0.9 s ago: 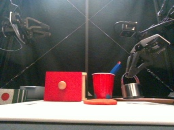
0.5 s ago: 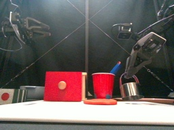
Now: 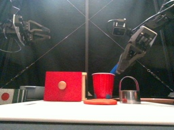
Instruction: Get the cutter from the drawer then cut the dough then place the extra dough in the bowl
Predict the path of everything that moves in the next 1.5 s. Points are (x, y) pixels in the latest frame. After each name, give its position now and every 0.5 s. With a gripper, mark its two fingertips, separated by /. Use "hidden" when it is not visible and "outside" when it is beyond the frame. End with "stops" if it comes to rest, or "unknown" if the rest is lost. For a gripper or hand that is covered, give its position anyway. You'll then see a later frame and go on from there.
robot's left gripper: (47, 40)/(48, 32) (67, 66)/(71, 64) (72, 79)/(75, 80) (71, 80)/(74, 81)
robot's right gripper: (116, 59)/(113, 65) (87, 55)/(86, 62) (60, 74)/(61, 77) (61, 81)/(62, 81)

